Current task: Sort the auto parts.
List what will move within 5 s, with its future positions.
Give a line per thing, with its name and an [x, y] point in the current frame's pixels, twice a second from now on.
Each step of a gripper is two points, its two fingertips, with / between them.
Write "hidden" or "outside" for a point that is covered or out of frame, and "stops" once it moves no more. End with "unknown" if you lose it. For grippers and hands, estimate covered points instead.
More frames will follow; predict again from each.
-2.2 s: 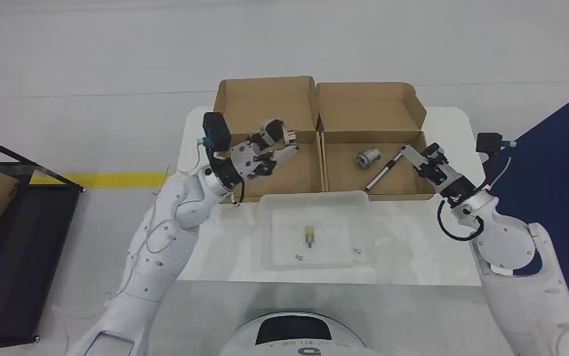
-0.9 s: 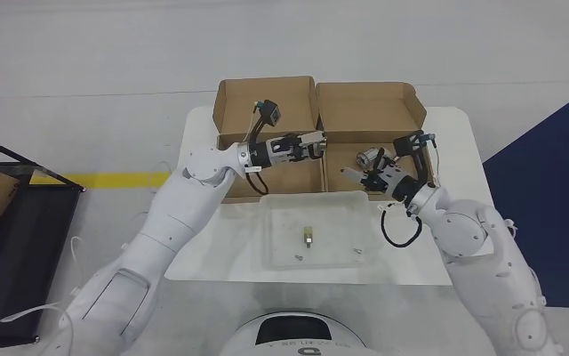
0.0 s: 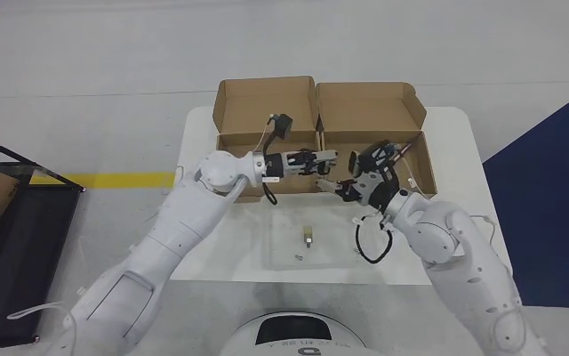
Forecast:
round metal flange: [332, 161] [336, 165] [336, 165] [337, 165] [348, 163] [373, 156] [380, 165] [387, 175] [391, 181] stops
left gripper: [337, 154]/[330, 166] [341, 160]/[334, 170] [341, 160]/[334, 170] [340, 159]/[332, 171] [334, 154]/[325, 171] [318, 145]/[311, 166] [312, 148]/[307, 166] [307, 151]/[304, 167] [311, 177]/[298, 177] [323, 208]/[307, 199] [332, 241]/[317, 233]
right gripper: [317, 182]/[352, 155] [316, 179]/[344, 155] [323, 173]/[341, 157] [325, 173]/[342, 157] [337, 167]/[352, 156] [365, 150]/[376, 153] [370, 149]/[386, 152] [375, 148]/[396, 150] [379, 150]/[405, 150] stops

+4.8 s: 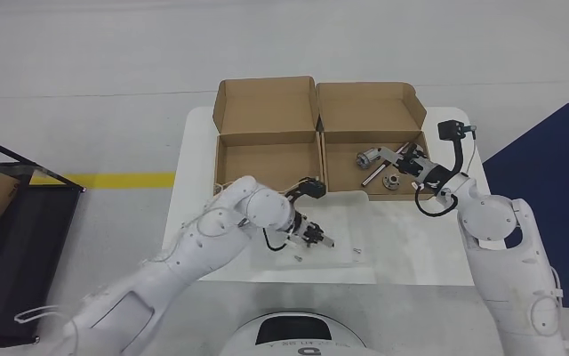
brass hex fitting: hidden hidden hidden hidden hidden [307, 171] [307, 162] [308, 146] [302, 135] [299, 144] [293, 142]
left gripper: [333, 244]/[317, 234] [331, 238]/[317, 232] [329, 231]/[318, 230] [326, 225]/[318, 228] [317, 186]/[311, 194] [310, 155]/[305, 166] [308, 149]/[303, 162] [311, 141]/[312, 153] [304, 128]/[308, 142] [299, 130]/[296, 142] [293, 129]/[290, 142]

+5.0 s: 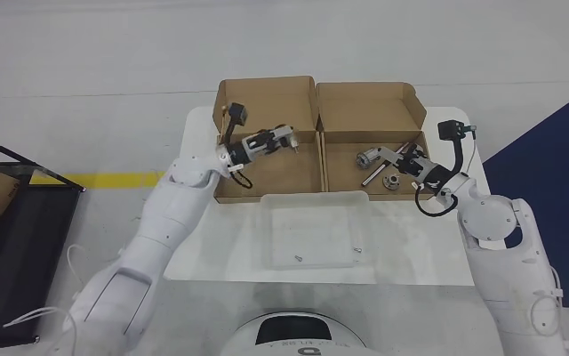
brass hex fitting: [293, 142] [283, 156] [304, 163] [313, 166] stops
left gripper: [293, 129]/[290, 142] [282, 145]/[281, 157] [272, 132]/[275, 153] [268, 134]/[276, 158] [285, 168]/[280, 170] [297, 209]/[281, 187] [299, 228]/[283, 205] [301, 237]/[288, 222] [305, 249]/[294, 240] [301, 259]/[294, 250] [299, 261]/[293, 253]

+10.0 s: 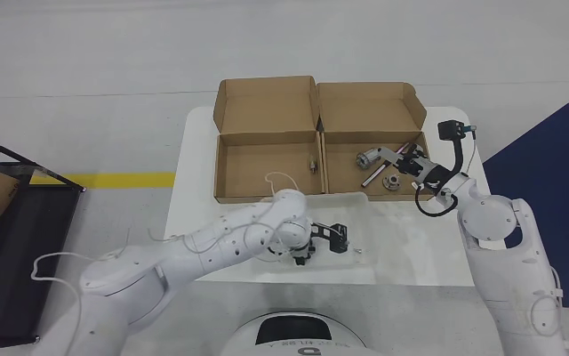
left gripper: [302, 264]/[298, 260] [314, 243]/[309, 240] [315, 189]/[310, 191] [308, 173]/[304, 170] [288, 162]/[284, 165] [285, 154]/[281, 159] [286, 147]/[283, 154] [284, 150]/[280, 156] [281, 154]/[277, 158] [277, 158]/[271, 160] [275, 153]/[262, 157]

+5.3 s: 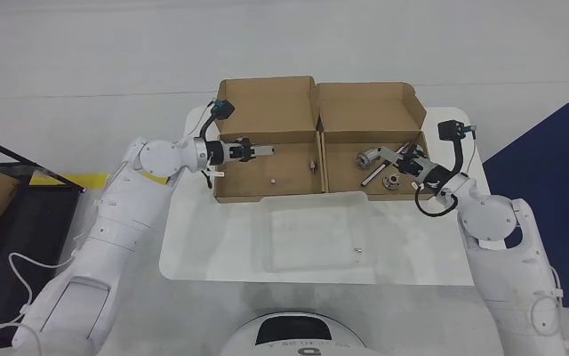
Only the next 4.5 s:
right gripper: [379, 150]/[405, 150] [357, 179]/[381, 173] [336, 208]/[357, 197] [320, 236]/[340, 219] [315, 253]/[336, 232] [316, 259]/[336, 239] [329, 258]/[342, 242] [338, 257]/[347, 243] [344, 256]/[352, 244] [351, 256]/[356, 245]

